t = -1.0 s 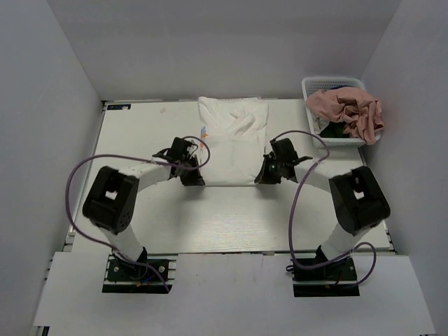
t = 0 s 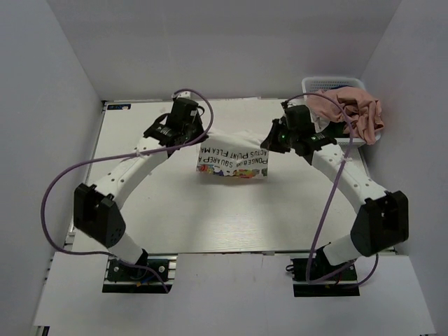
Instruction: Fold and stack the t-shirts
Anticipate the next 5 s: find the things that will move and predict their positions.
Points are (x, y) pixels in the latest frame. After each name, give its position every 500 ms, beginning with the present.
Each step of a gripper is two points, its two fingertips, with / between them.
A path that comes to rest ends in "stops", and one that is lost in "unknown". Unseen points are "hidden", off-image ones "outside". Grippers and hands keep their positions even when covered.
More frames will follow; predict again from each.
white printed t-shirt: (233, 152) (234, 147) (234, 146) (233, 147) (232, 148) (232, 149) (225, 148) (194, 142) (151, 129) (138, 126) (133, 125)
robot's left gripper: (204, 135)/(204, 135) (207, 120)/(207, 120) (198, 114)/(218, 112) (209, 143)/(228, 139) (205, 154)/(223, 149) (188, 148)/(209, 143) (201, 146)/(201, 146) (157, 137)/(157, 137) (120, 114)/(120, 114) (92, 120)/(112, 118) (126, 117)/(149, 109)
robot's right gripper: (263, 145)/(263, 145) (260, 129)/(260, 129) (253, 119)/(269, 126) (244, 145)/(259, 152) (247, 151)/(261, 159) (258, 145)/(276, 149) (265, 148)/(284, 152) (269, 152)/(288, 156) (272, 157)/(292, 160) (277, 153)/(297, 157) (278, 160)/(298, 166)

